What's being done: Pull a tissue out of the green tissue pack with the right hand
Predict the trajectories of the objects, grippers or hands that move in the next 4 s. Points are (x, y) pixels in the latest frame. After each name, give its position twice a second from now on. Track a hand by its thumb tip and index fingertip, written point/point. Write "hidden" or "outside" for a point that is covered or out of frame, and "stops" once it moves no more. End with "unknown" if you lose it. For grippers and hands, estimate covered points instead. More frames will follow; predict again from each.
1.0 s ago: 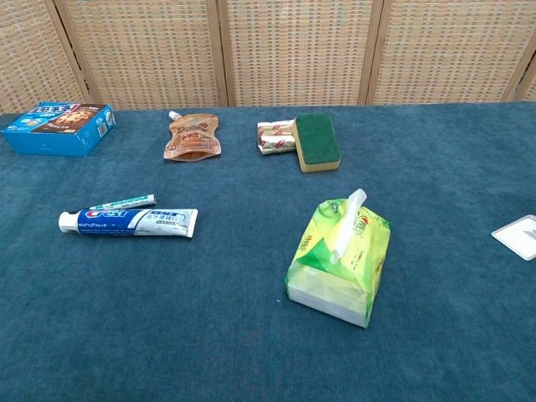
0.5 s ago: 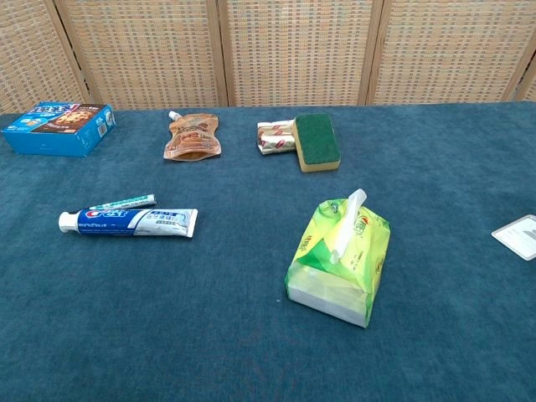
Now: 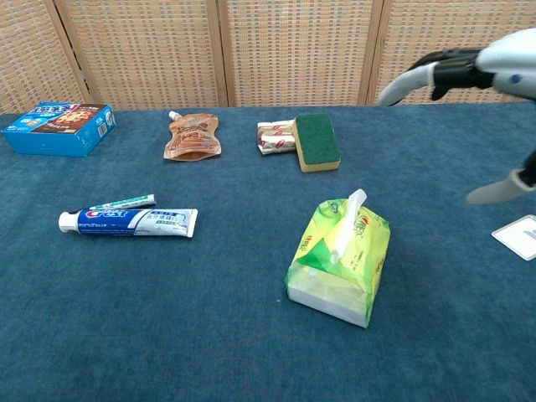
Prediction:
white tissue: (348, 224) (348, 224) (348, 224) (349, 226) (349, 228) (352, 223) (362, 160) (389, 74) (422, 134)
right robot hand: (467, 199)/(379, 103) (352, 215)/(302, 175) (329, 214)/(299, 196) (356, 214)/(324, 197) (384, 219)/(351, 203) (367, 212)/(345, 200) (365, 137)/(352, 131) outside (435, 90)/(430, 85)

